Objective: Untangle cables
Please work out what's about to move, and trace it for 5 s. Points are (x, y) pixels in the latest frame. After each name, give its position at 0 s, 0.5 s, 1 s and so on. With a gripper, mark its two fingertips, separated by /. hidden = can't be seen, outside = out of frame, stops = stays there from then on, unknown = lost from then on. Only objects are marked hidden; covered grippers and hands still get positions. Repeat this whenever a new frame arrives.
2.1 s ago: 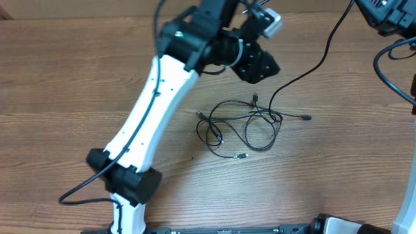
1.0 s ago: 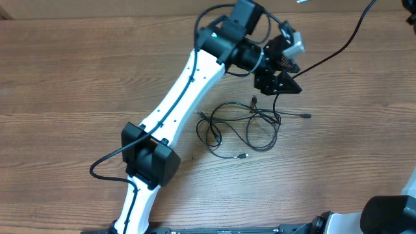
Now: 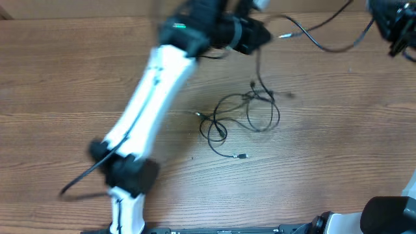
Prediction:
long thick black cable: (302, 40) (234, 47) (180, 55) (185, 52) (172, 52) (140, 59) (107, 66) (75, 73) (70, 89) (76, 111) (83, 150)
black USB cable: (240, 110) (217, 109) (196, 108) (194, 104) (209, 94) (233, 94) (257, 93) (281, 93) (284, 93) stops
thin black cable with white tag: (228, 127) (218, 127) (209, 127) (209, 126) (214, 117) (230, 115) (246, 112) (262, 110) stops
robot's left gripper: (267, 36)/(267, 36) (197, 2)/(197, 2) outside (179, 1)/(179, 1) outside outside outside (4, 35)/(4, 35) outside/(19, 77) outside/(20, 60) (8, 17)/(31, 4)
robot's right gripper: (368, 8)/(368, 9) (318, 45)/(329, 65) (241, 93)/(259, 94) (216, 102)/(230, 95) (243, 81)/(243, 81) (320, 94)/(320, 94) (324, 94)/(324, 95) (311, 89)/(324, 98) (306, 85)/(328, 101) (304, 75)/(329, 90) (302, 74)/(325, 88)

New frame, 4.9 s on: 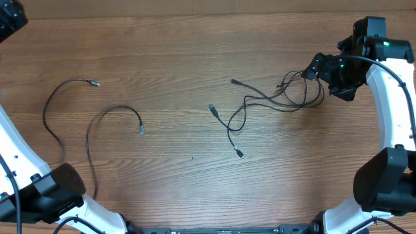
black USB cable: (285, 93) (285, 93) (285, 93) (285, 93) (285, 93) (285, 93) (285, 93) (285, 93) (264, 88) (219, 77) (198, 68)
thin black cable with white tag: (263, 110) (263, 110) (263, 110) (263, 110) (263, 110) (263, 110) (263, 110) (263, 110) (242, 110) (203, 110) (191, 109)
robot's left gripper: outside/(20, 6) (68, 17)/(100, 10) (147, 42)/(183, 42) (196, 56)/(228, 56) (216, 71)/(251, 74) (230, 82)/(262, 88) (236, 86)/(261, 91) (239, 102)/(250, 104) (239, 91)/(239, 91) (219, 44)/(219, 44) (196, 29)/(196, 29)
robot's right gripper: (304, 76)/(329, 91) (286, 69)/(310, 80) (285, 74)/(308, 84) (282, 81)/(304, 94) (282, 88)/(305, 101) (284, 90)/(308, 103) (302, 81)/(327, 97) (313, 79)/(339, 97) (303, 78)/(328, 95) (266, 69)/(287, 83) (248, 69)/(270, 81)

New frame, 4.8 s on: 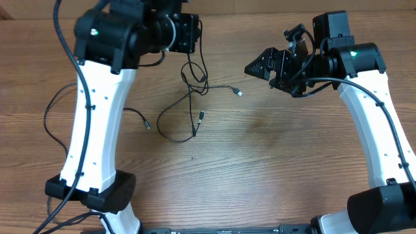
black USB cable: (197, 70) (200, 65) (198, 77) (196, 90) (196, 95) (196, 87) (195, 77) (183, 68) (165, 60) (160, 58) (156, 50)
thin black cable with white tag: (190, 110) (194, 106) (194, 109) (194, 112) (194, 112) (194, 112) (195, 110) (194, 109) (190, 110) (187, 110) (199, 106)
robot's left gripper: (199, 33)/(199, 33) (194, 29)/(194, 29) (193, 36)/(193, 36) (190, 45)/(191, 45) (189, 55)/(189, 55) (191, 38)/(191, 38) (191, 5)/(192, 5) outside outside outside outside
robot's right gripper: (248, 71)/(270, 83) (249, 70)/(271, 81) (250, 74)/(272, 86) (250, 79)/(272, 91) (249, 82)/(271, 93) (248, 78)/(270, 87) (227, 77)/(246, 80) (212, 92)/(227, 93) (202, 104)/(216, 105) (166, 95)/(178, 98) (177, 106)/(177, 106)

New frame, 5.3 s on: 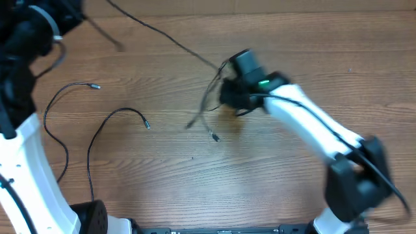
black USB cable: (153, 39) (110, 47) (82, 73) (53, 100) (46, 122) (57, 131) stops
thin black cable with white tag: (218, 101) (265, 75) (278, 84) (291, 93) (292, 99) (274, 94) (247, 77) (239, 66) (246, 62) (164, 52) (70, 73)
robot's left gripper: outside outside outside outside outside outside/(9, 23) (116, 20)/(145, 15) (194, 25)/(221, 38) (223, 28)/(223, 28) (128, 4)/(128, 4) (14, 24)/(29, 16)
robot's right gripper: (225, 98)/(225, 98) (313, 82)/(313, 82) (349, 84)/(349, 84) (360, 95)/(360, 95) (321, 87)/(321, 87) (287, 63)/(287, 63) (245, 39)/(245, 39) (232, 7)/(232, 7) (229, 6)/(229, 6) (255, 17)/(270, 35) (264, 32)/(283, 48)

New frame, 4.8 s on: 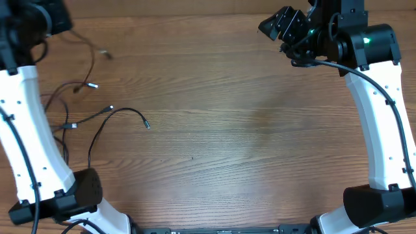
thin black cable with white tag: (77, 52) (60, 104) (58, 107) (55, 109) hidden (55, 109) stops
robot's left gripper: (54, 12)/(54, 12) (12, 42)/(50, 19) (41, 83)/(86, 64) (108, 78)/(149, 78) (143, 100)/(182, 103) (143, 120)/(180, 125) (152, 128)/(185, 132) (156, 130)/(188, 133) (157, 141)/(188, 143) (142, 184)/(172, 183) (142, 180)/(172, 180)
robot's right gripper: (263, 29)/(282, 46) (261, 38)/(288, 56) (278, 62)/(312, 75) (286, 83)/(322, 94) (300, 95)/(339, 105) (293, 113)/(327, 120) (284, 124)/(315, 130) (277, 109)/(306, 112) (275, 108)/(304, 110) stops

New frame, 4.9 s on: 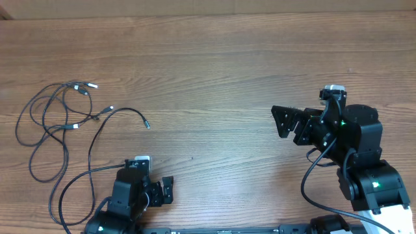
robot's left gripper: (142, 180)/(172, 180) (142, 180)/(172, 180) (142, 180)/(172, 180) (142, 180)/(172, 180) (142, 180)/(172, 180) (142, 180)/(172, 180) (142, 180)/(171, 179) (139, 176)/(169, 176) (129, 171)/(159, 167) (118, 144)/(150, 141) (96, 136)/(129, 127)
robot's right gripper: (274, 109)/(303, 111) (264, 116)/(288, 113) (282, 88)/(313, 89) (313, 109)/(348, 108) (303, 127)/(335, 127) (301, 130)/(332, 130) stops

